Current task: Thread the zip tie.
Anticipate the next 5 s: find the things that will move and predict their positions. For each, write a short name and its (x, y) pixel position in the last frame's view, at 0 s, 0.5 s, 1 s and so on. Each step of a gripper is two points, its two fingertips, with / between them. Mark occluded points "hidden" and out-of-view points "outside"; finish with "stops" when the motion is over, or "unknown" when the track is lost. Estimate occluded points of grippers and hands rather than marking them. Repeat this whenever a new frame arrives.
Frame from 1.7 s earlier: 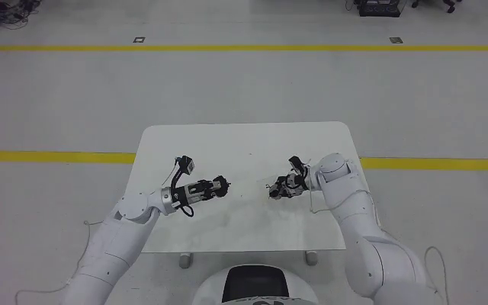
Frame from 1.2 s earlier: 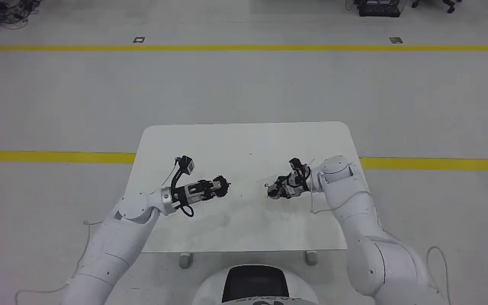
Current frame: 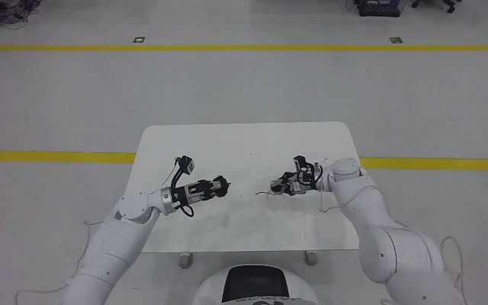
black zip tie: (274, 186) (274, 185) (270, 181) (271, 172) (268, 175) (267, 169) (265, 166) (262, 164) (259, 164) (256, 167) (253, 169)
robot's right gripper: (269, 185)/(269, 186) (270, 184)/(270, 184) (268, 179)/(268, 180) (269, 175)/(269, 175) (265, 178)/(265, 178) (264, 173)/(264, 173) (260, 175)/(260, 175) (255, 177)/(255, 177) (262, 164)/(262, 164) (253, 168)/(253, 168) (249, 175)/(249, 175)

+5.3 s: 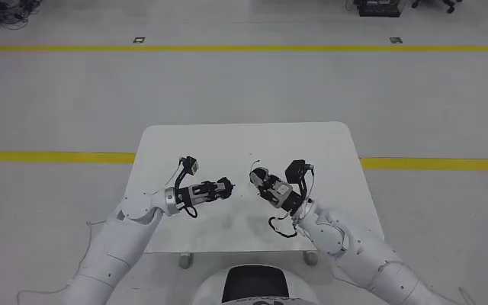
black zip tie: (251, 171) (254, 176) (253, 180) (251, 182) (248, 184) (246, 185) stops
black zip tie: (231, 186) (235, 197) (237, 198) stops
robot's left gripper: (231, 185)/(231, 185) (236, 198)/(236, 198) (237, 197)/(237, 197) stops
robot's right gripper: (249, 173)/(250, 173) (254, 178)/(254, 178) (253, 179)/(253, 178) (253, 184)/(253, 184) (250, 184)/(250, 184) (245, 185)/(245, 185) (244, 187)/(244, 186) stops

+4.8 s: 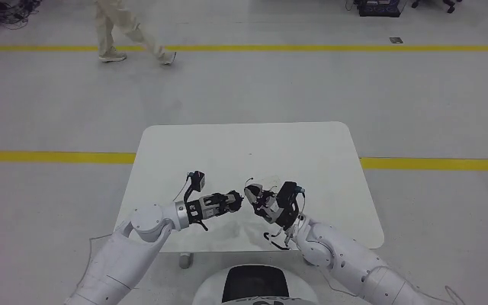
black zip tie: (245, 188) (245, 189) (246, 190) (246, 190) (240, 187) (237, 184) (236, 183) (236, 183) (237, 183) (238, 181) (249, 179)
black zip tie: (240, 198) (240, 198) (240, 198) (240, 197) (235, 196) (233, 193) (233, 193) (233, 193) (233, 192) (235, 191) (246, 190)
robot's left gripper: (240, 197)/(240, 197) (240, 197)/(240, 197) (240, 197)/(240, 197) (240, 197)/(240, 197) (234, 193)/(234, 193) (232, 191)/(232, 191) (232, 191)/(232, 191) (232, 191)/(232, 191) (232, 191)/(232, 191) (235, 190)/(235, 190) (246, 188)/(246, 188)
robot's right gripper: (244, 189)/(244, 188) (244, 190)/(244, 190) (240, 199)/(253, 184) (242, 212)/(264, 183) (242, 214)/(257, 191) (240, 210)/(253, 193) (263, 181)/(272, 175) (299, 162)/(287, 177) (316, 186)/(286, 202) (318, 177)/(284, 200) (298, 172)/(266, 201)

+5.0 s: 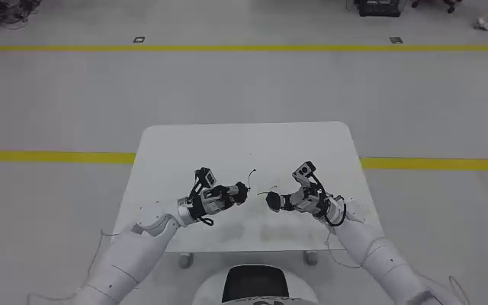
black zip tie: (246, 190) (250, 188) (255, 185) stops
robot's right gripper: (298, 172)/(266, 201) (295, 172)/(263, 202) (291, 172)/(257, 202) (276, 175)/(258, 191) (270, 175)/(256, 188) (263, 180)/(256, 187) (262, 180)/(256, 186) (259, 184)/(259, 184) (261, 183)/(260, 183) (263, 183)/(262, 183) (265, 181)/(265, 182)

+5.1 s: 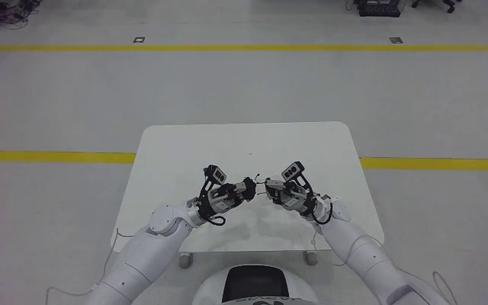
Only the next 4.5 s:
black zip tie: (258, 182) (259, 182) (261, 182) (262, 182) (264, 182) (265, 181) (267, 181) (268, 180) stops
robot's right gripper: (265, 181)/(265, 182) (267, 181)/(267, 181) (269, 180)/(269, 180) (271, 179)/(270, 179) (272, 179)/(272, 179) (274, 178)/(274, 179) (276, 178)/(275, 178) (278, 177)/(277, 178) (280, 177)/(279, 177) (282, 176)/(281, 176)

